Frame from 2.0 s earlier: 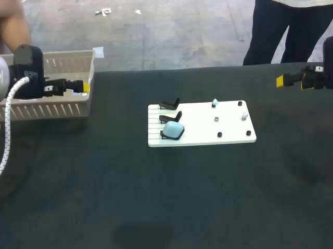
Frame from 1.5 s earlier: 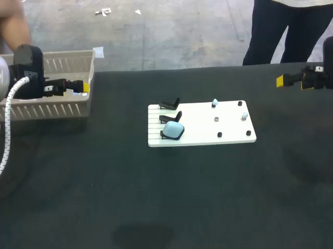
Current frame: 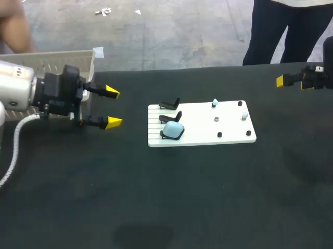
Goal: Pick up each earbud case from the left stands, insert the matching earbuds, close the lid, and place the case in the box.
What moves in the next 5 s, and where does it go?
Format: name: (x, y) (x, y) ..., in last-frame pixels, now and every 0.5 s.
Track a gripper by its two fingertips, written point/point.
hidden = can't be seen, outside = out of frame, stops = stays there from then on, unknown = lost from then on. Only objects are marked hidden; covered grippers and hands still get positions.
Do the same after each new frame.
light blue earbud case: (173, 130) (173, 130) (173, 130) (173, 130) (173, 130) (173, 130) (173, 130) (173, 130) (173, 129) (173, 126) (178, 118)
robot's left gripper: (117, 96)/(119, 121) (137, 108)/(140, 132) (146, 111)/(149, 135) (147, 111)/(150, 135) (157, 116)/(159, 139) (165, 117)/(167, 139) (170, 120)/(172, 141) (173, 123)/(174, 138) (175, 126)/(176, 137) (175, 129)/(175, 135) (173, 123)/(174, 129)

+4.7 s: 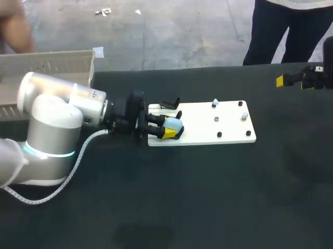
light blue earbud case: (173, 126) (181, 113) (190, 100) (198, 90) (200, 90) (203, 91) (192, 88) (185, 85) (183, 83) stops
robot's left gripper: (175, 127)/(175, 133) (174, 115)/(175, 121) (190, 97)/(192, 103) (199, 89)/(201, 95) (207, 94)/(208, 100) (205, 95)/(206, 101) (196, 92)/(197, 98) (189, 87)/(189, 93) stops
robot's right gripper: (279, 84)/(302, 86) (264, 91)/(287, 89) (230, 96)/(252, 89) (217, 99)/(236, 90) (212, 97)/(232, 89) (214, 93)/(234, 85) (224, 95)/(246, 85) (235, 105)/(260, 92) (238, 111)/(264, 98) (237, 120)/(262, 106) (236, 122)/(257, 111)

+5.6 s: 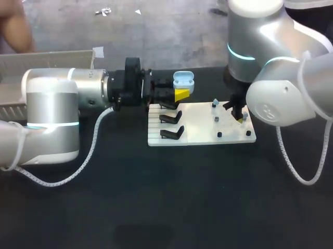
light blue earbud: (245, 116) (245, 116) (245, 116) (245, 114) (246, 110) (245, 102) (244, 95) (239, 92) (231, 91) (219, 81) (204, 72)
robot's right gripper: (242, 121)/(253, 115) (242, 119)/(253, 113) (243, 118)/(251, 114) (244, 118)/(249, 116) (245, 108)/(250, 106) (241, 90)/(246, 88) (244, 92)/(250, 90) (235, 96)/(241, 97) (228, 91)/(234, 93) (220, 89)/(226, 91) (202, 70)/(208, 72)

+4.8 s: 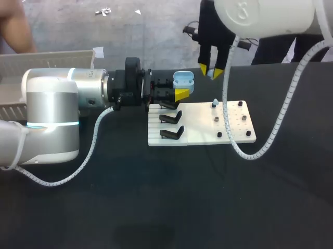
light blue earbud: (211, 74) (194, 70) (187, 75) (187, 76) (188, 77) (188, 78) (187, 80) stops
robot's right gripper: (209, 75)/(216, 77) (193, 69)/(200, 71) (185, 76)/(192, 77) (186, 76)/(192, 78) (187, 77)/(193, 78) (187, 79)/(193, 80) (186, 81)/(192, 82) (180, 80)/(194, 83) (176, 74)/(213, 76) (190, 79)/(228, 79) (201, 71)/(237, 77)

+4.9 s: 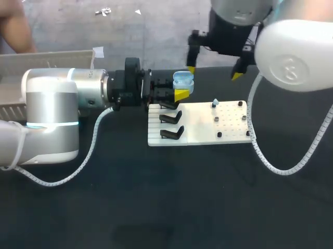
robot's right gripper: (194, 72)/(231, 77) (212, 68)/(246, 78) (207, 88)/(236, 100) (200, 96)/(226, 109) (203, 99)/(226, 111) (210, 101)/(223, 107) (211, 101)/(222, 107) (211, 102)/(220, 107) (212, 103)/(219, 107) (213, 104)/(218, 106) (215, 101)/(219, 103)

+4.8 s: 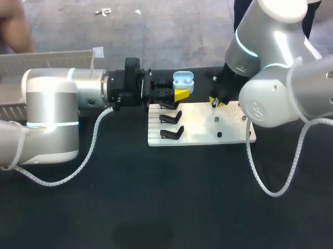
light blue earbud: (215, 102) (220, 99) (231, 99) (219, 88) (208, 76) (198, 68) (191, 71) (185, 74) (181, 76) (182, 78) (182, 80)
robot's right gripper: (214, 103)/(218, 105) (217, 100)/(222, 102) (227, 101)/(233, 102) (230, 90)/(236, 90) (215, 72)/(221, 71) (194, 69)/(200, 67) (182, 73)/(187, 72) (178, 76)/(184, 75) (179, 77)/(184, 76) (178, 79)/(184, 78) (178, 81)/(184, 79)

